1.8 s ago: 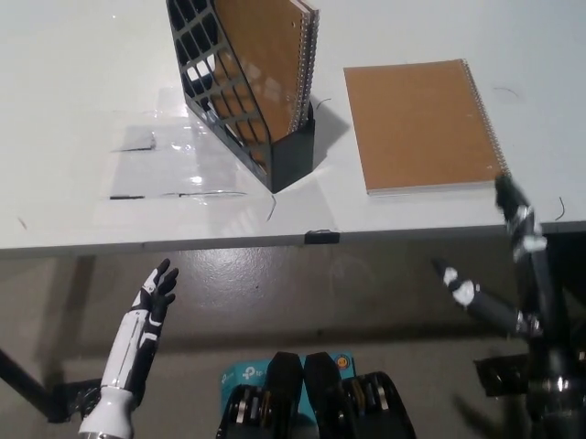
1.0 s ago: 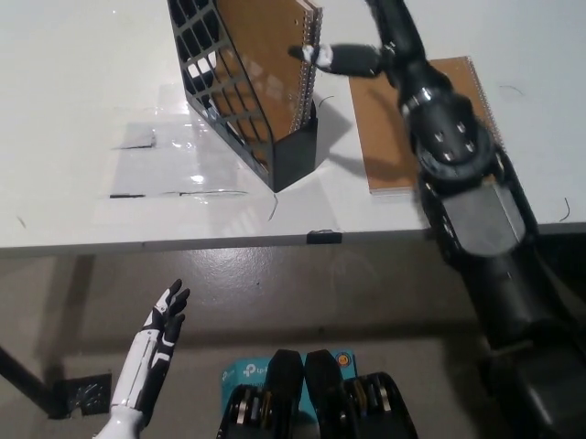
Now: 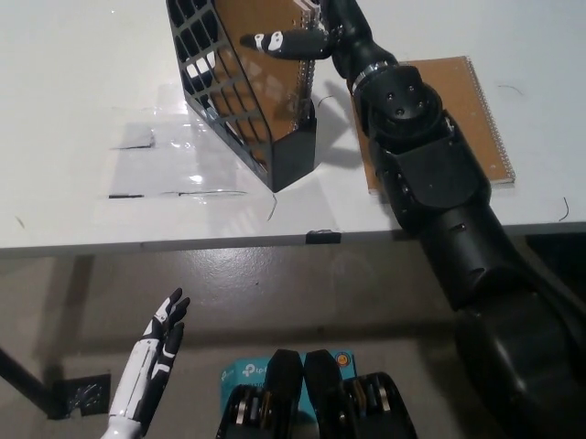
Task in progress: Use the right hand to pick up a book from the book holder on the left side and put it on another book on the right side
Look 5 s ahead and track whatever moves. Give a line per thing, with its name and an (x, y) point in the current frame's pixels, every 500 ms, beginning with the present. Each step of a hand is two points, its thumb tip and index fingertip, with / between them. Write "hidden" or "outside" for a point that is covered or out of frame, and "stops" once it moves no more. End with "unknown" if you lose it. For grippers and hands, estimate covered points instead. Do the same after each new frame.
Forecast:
brown spiral notebook: (262, 53) (259, 53) (261, 52) (265, 51) (268, 44) (267, 27) (271, 7) (308, 0) (357, 0) (417, 0) (430, 0)
left robot hand: (181, 324)/(180, 288) (182, 320)/(181, 285) (184, 311)/(183, 277) (185, 306)/(184, 267) (186, 305)/(186, 264) (186, 305)/(186, 264) (187, 305)/(186, 265) (187, 305)/(186, 265) (187, 306)/(187, 267) (185, 311)/(185, 272) (183, 317)/(182, 279)
right robot hand: (241, 40)/(302, 0) (238, 53)/(295, 0) (263, 25)/(301, 0) (278, 11)/(310, 0) (293, 4)/(323, 0) (296, 0)/(325, 0) (303, 0)/(330, 0) (362, 0)/(387, 0) (428, 0)/(450, 0) (498, 0)/(516, 0) (509, 0)/(524, 0)

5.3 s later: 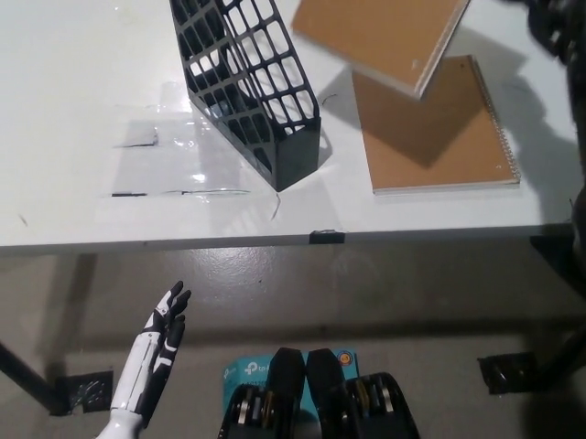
brown spiral notebook: (397, 0) (416, 39) (450, 60) (436, 99) (440, 110) (428, 115) (400, 118) (394, 127) stops
left robot hand: (182, 316)/(181, 282) (180, 315)/(179, 280) (176, 314)/(175, 280) (174, 313)/(172, 279) (173, 312)/(171, 278) (172, 311)/(170, 277) (171, 311)/(170, 276) (172, 309)/(171, 274) (175, 298)/(173, 264) (181, 260)/(179, 226) (180, 218)/(178, 182)
right robot hand: (475, 0)/(490, 0) (477, 0)/(490, 0) (496, 0)/(505, 0) (484, 17)/(494, 22) (491, 31)/(501, 34) (495, 33)/(509, 27) (493, 8)/(511, 0) (521, 0)/(545, 0) (511, 45)/(550, 9) (500, 116)/(547, 55) (471, 165)/(527, 72)

